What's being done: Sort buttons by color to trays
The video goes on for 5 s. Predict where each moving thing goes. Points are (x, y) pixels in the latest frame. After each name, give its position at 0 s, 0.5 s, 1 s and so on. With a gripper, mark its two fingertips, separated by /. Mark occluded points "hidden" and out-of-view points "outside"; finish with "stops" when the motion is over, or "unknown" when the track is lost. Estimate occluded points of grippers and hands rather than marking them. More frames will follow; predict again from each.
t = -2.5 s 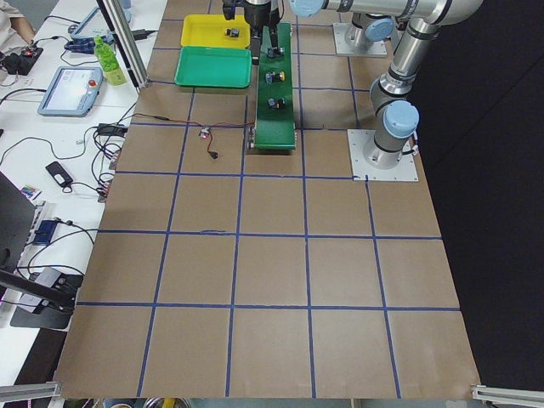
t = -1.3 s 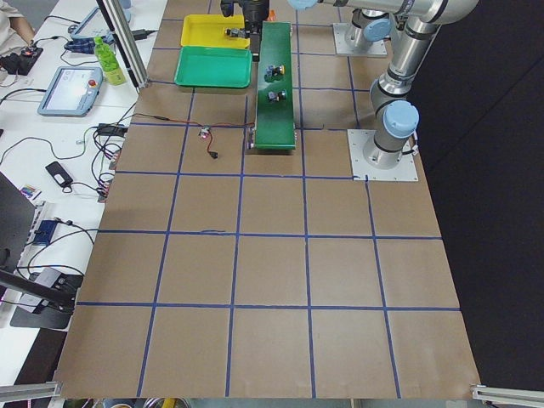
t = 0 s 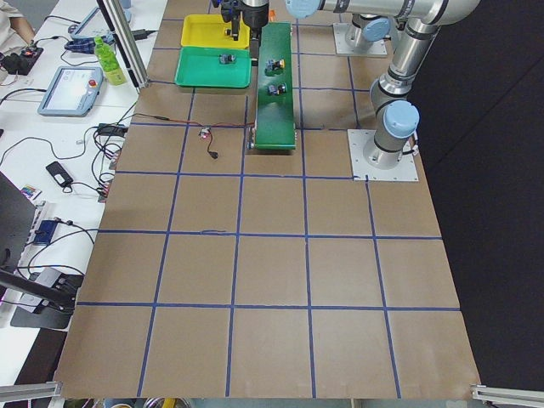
yellow push button: (275, 65) (275, 62) (275, 60) (275, 57) (275, 55) (275, 53) (272, 49) (270, 45) (261, 42) (244, 40) (227, 38)
green push button: (277, 89) (277, 87) (277, 84) (277, 81) (277, 78) (277, 76) (277, 73) (277, 71) (277, 69) (277, 66) (277, 64)
robot's right gripper: (237, 41)/(239, 31) (262, 16)/(263, 6) (274, 19)/(275, 9) (275, 28)/(276, 18) (274, 43)/(274, 32) (276, 55)/(276, 45) (277, 59)/(276, 49) (276, 56)/(276, 52) (259, 35)/(259, 32) (232, 25)/(233, 21) (225, 32)/(228, 23)

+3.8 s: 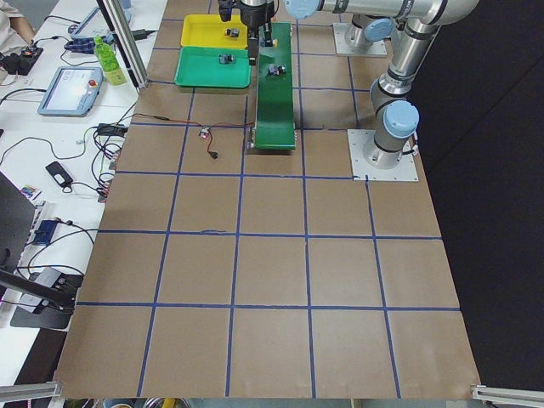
yellow push button: (269, 43) (252, 41) (235, 39) (218, 38) stops
green push button: (277, 70) (277, 67) (277, 65) (277, 63) (277, 61) (277, 58) (277, 55) (277, 53) (277, 50) (271, 45) (253, 49)
robot's right gripper: (270, 48)/(270, 44) (243, 25)/(244, 21) (226, 31)/(227, 26) (232, 21)/(235, 11) (263, 12)/(265, 2) (270, 27)/(272, 19) (266, 42)/(267, 34) (270, 55)/(272, 45) (274, 58)/(275, 49) (271, 52)/(271, 47) (240, 42)/(241, 37)

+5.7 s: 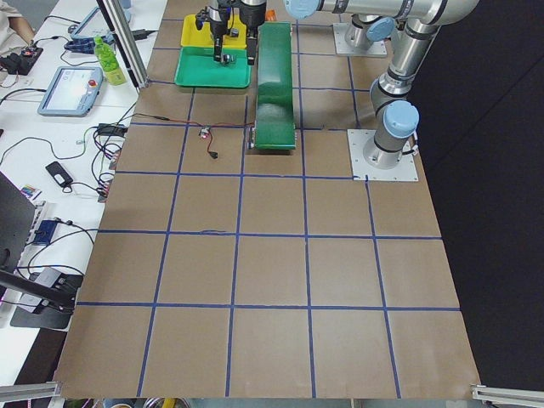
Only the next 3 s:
robot's right gripper: (219, 62)/(220, 56) (226, 51)/(229, 40) (257, 23)/(259, 11) outside outside stops

